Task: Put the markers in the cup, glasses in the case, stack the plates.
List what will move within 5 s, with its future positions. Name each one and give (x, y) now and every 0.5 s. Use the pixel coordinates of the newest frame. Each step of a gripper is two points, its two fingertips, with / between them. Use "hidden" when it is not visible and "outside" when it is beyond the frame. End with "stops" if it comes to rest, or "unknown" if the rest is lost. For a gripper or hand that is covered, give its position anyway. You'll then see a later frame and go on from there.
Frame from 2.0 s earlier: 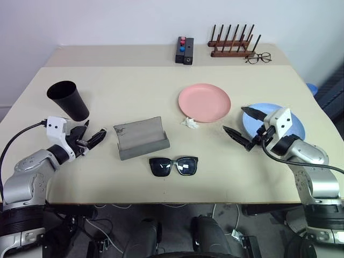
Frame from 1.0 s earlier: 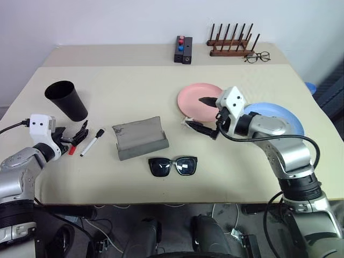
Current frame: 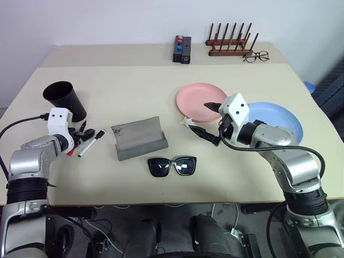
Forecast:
black marker with red cap: (78, 138) (78, 142) (87, 110) (52, 58) (46, 65) (41, 70) (48, 74) (69, 95) hidden hidden hidden
left gripper: (76, 128)/(95, 131) (81, 133)/(85, 134) (90, 102)/(93, 103) (50, 47)/(55, 47) (42, 55)/(46, 55) (37, 61)/(41, 60) (37, 60)/(45, 60) (34, 61)/(57, 61) (46, 64)/(70, 67) (71, 99)/(93, 108) (84, 114)/(98, 120)
right gripper: (203, 104)/(188, 126) (204, 105)/(189, 126) (203, 101)/(188, 123) (203, 100)/(187, 121) (203, 100)/(187, 121) (205, 102)/(189, 124) (205, 106)/(189, 128) (207, 107)/(191, 128) (205, 106)/(192, 128) (198, 105)/(192, 135) (199, 110)/(191, 138)

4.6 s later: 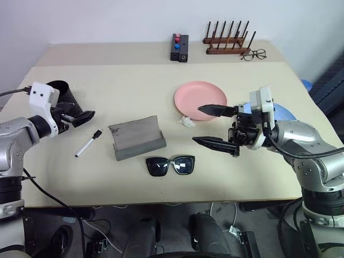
white marker with black cap: (91, 143) (91, 143) (91, 143) (92, 97) (58, 48) (44, 58) (64, 88) (74, 101) stops
left gripper: (74, 104)/(95, 112) (86, 116)/(99, 122) (99, 129)/(102, 131) (100, 83)/(102, 85) (56, 29)/(59, 31) (36, 40)/(40, 40) (34, 53)/(52, 54) (57, 72)/(80, 75) (103, 103)/(118, 112) (137, 127)/(145, 139) (142, 139)/(147, 150)
right gripper: (197, 109)/(192, 138) (199, 110)/(191, 138) (201, 112)/(191, 138) (202, 107)/(191, 133) (203, 101)/(191, 126) (203, 101)/(191, 125) (203, 101)/(191, 125) (204, 101)/(192, 125) (207, 101)/(194, 124) (208, 101)/(195, 124) (209, 103)/(195, 126)

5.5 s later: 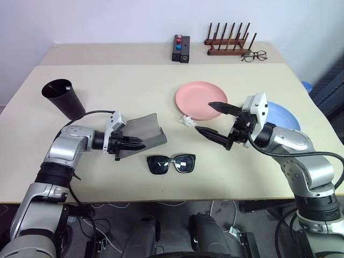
gray glasses case: (139, 136) (138, 133) (138, 131) (140, 132) (145, 132) stops
black sunglasses: (172, 166) (172, 166) (172, 166) (172, 166) (172, 166) (172, 166) (172, 166) (172, 166) (172, 166) (172, 166) (173, 158)
left gripper: (142, 141)/(146, 146) (142, 140)/(145, 145) (143, 140)/(145, 144) (144, 141)/(146, 145) (148, 142)/(148, 149) (150, 135)/(148, 150) (146, 112)/(144, 132) (129, 124)/(129, 147) (127, 131)/(132, 155) stops
right gripper: (208, 104)/(195, 127) (208, 104)/(195, 127) (208, 105)/(195, 128) (208, 105)/(194, 128) (208, 105)/(194, 128) (207, 107)/(193, 130) (200, 112)/(189, 137) (177, 136)/(174, 162) (171, 148)/(168, 169) (169, 152)/(165, 166) (169, 150)/(167, 157)

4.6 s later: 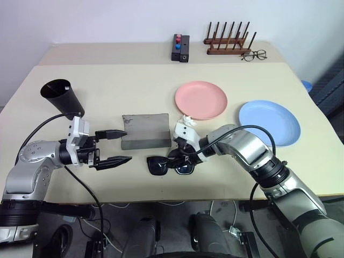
white marker with black cap: (74, 101) (74, 101) (74, 101) (74, 101) (67, 103) stops
black sunglasses: (172, 166) (173, 156) (173, 144) (148, 123) (140, 127) (140, 131) (139, 134) stops
blue plate: (271, 124) (271, 124) (271, 124) (271, 124) (266, 122) stops
left gripper: (127, 133)/(132, 157) (127, 133)/(132, 157) (127, 132)/(131, 156) (125, 132)/(129, 156) (123, 134)/(128, 158) (123, 134)/(128, 158) (123, 134)/(128, 158) (123, 134)/(128, 158) (120, 123)/(127, 145) (112, 106)/(124, 126) (122, 100)/(133, 117)
right gripper: (168, 156)/(166, 164) (169, 149)/(168, 155) (169, 137)/(167, 142) (145, 116)/(143, 121) (137, 121)/(136, 126) (136, 126)/(134, 135) (134, 129)/(133, 145) (133, 132)/(131, 154) (140, 111)/(135, 131) (150, 88)/(144, 97) (173, 93)/(164, 107)

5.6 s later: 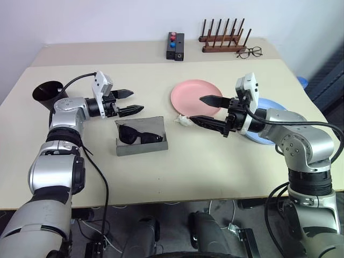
gray glasses case: (141, 137) (142, 140) (143, 145) (144, 148) (144, 149) (144, 149) (144, 150) (144, 153) stops
black sunglasses: (140, 137) (141, 141) (143, 146) (144, 149) (144, 149) (144, 149) (144, 150) hidden hidden hidden hidden
left gripper: (134, 93)/(144, 107) (137, 102)/(144, 111) (141, 116)/(144, 120) (141, 123)/(142, 126) (139, 128)/(141, 131) (139, 119)/(141, 121) (138, 123)/(140, 125) (136, 138)/(137, 141) (137, 149)/(138, 152) (139, 125)/(142, 135) (140, 92)/(145, 110)
right gripper: (199, 98)/(189, 118) (197, 102)/(187, 121) (195, 104)/(185, 125) (193, 106)/(184, 127) (193, 106)/(183, 127) (192, 107)/(183, 127) (192, 107)/(182, 128) (192, 107)/(182, 129) (192, 107)/(182, 128) (202, 103)/(190, 121) (224, 104)/(208, 117)

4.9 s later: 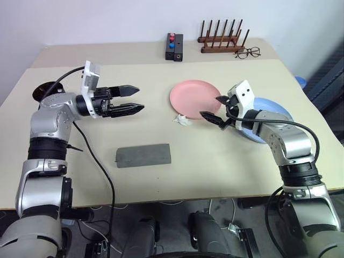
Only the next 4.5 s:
blue plate: (264, 121) (264, 121) (272, 108) (232, 94) (200, 87) (198, 91) (197, 96) stops
crumpled white tissue: (183, 120) (183, 120) (183, 120) (183, 120) (183, 120) (183, 120) (183, 120) (175, 124) (162, 130) (152, 134)
left gripper: (140, 89)/(145, 106) (141, 101)/(145, 121) (141, 99)/(147, 122) (132, 97)/(141, 118) (125, 95)/(136, 116) stops
right gripper: (216, 98)/(199, 112) (253, 127)/(235, 139) (256, 114)/(250, 119) (220, 102)/(217, 106) (193, 99)/(188, 105) (195, 106)/(184, 115) (197, 113)/(180, 126) (193, 105)/(180, 115) (190, 87)/(183, 92) (188, 82)/(185, 84)

